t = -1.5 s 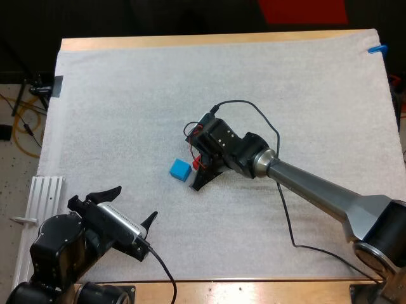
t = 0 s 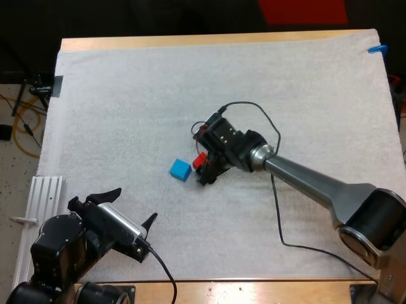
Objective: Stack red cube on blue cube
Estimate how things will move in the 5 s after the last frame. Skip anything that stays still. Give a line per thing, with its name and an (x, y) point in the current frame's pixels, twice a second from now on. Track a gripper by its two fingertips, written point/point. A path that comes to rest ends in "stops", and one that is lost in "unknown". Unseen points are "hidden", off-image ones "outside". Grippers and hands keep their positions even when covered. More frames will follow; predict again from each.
red cube: (202, 161) (203, 154) (202, 145) (185, 159) (179, 163) stops
robot's left gripper: (120, 193)/(154, 212) (120, 193)/(154, 212) (120, 193)/(154, 212) (120, 193)/(154, 212) (120, 193)/(154, 212) (120, 193)/(154, 212) (120, 193)/(154, 212) (120, 193)/(154, 212) (122, 160)/(156, 175) (79, 130)/(119, 137) (71, 163)/(115, 174)
robot's right gripper: (204, 170)/(215, 143) (205, 167)/(210, 153) (202, 154)/(208, 139) (187, 167)/(190, 150) (180, 169)/(183, 153) (180, 171)/(183, 155) (179, 172)/(183, 152) (179, 164)/(184, 143) (240, 94)/(256, 78) (346, 74)/(372, 62) (383, 136)/outside

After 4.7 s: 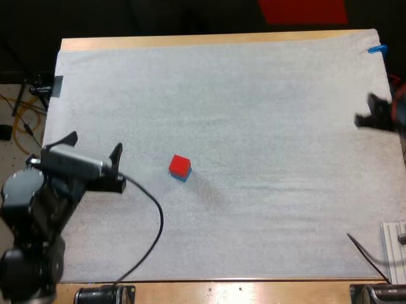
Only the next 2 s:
robot's left gripper: (78, 135)/(119, 142) (68, 191)/(114, 204) (77, 237)/(121, 251) (84, 222)/(124, 230) (93, 218)/(130, 225)
robot's right gripper: (370, 97)/(399, 85) (385, 162)/outside (391, 204)/outside (375, 205)/(405, 197) (368, 212)/(396, 203)

